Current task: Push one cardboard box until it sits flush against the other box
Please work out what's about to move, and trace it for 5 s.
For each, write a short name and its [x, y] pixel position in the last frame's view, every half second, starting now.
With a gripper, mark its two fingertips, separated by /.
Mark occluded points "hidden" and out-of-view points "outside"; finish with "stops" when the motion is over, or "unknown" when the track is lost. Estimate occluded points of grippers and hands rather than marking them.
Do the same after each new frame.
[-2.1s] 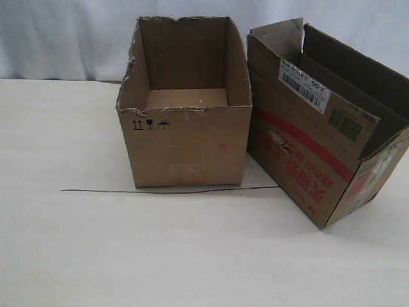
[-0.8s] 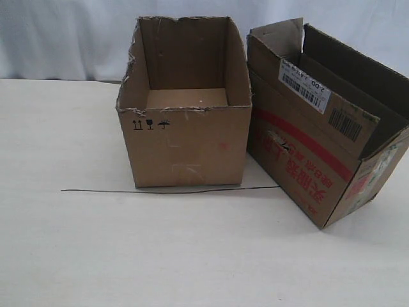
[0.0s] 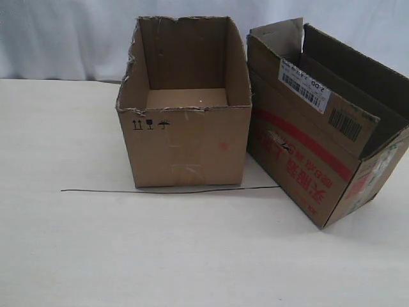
narrow cardboard box with red print: [326, 120] [326, 120] [326, 120] [326, 120] [324, 119] [316, 113] [305, 103] [302, 96] [301, 95] stops
robot's right gripper: outside outside outside outside [389, 169]/[390, 172] [339, 174]/[340, 176] [313, 147]/[314, 149] [304, 143]/[305, 145] [376, 74]/[376, 77] [397, 111]/[397, 114] [328, 127]/[329, 129]

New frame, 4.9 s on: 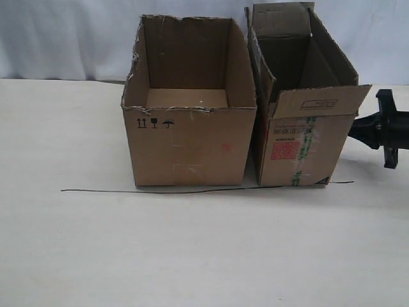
narrow cardboard box with red print: [301, 95] [290, 95] stops
robot's right gripper: [339, 126]/[340, 128] [309, 133]/[309, 135] [318, 103]/[319, 104] [317, 76]/[317, 78] [312, 76]/[313, 78] [369, 85]/[370, 87] outside outside outside outside outside

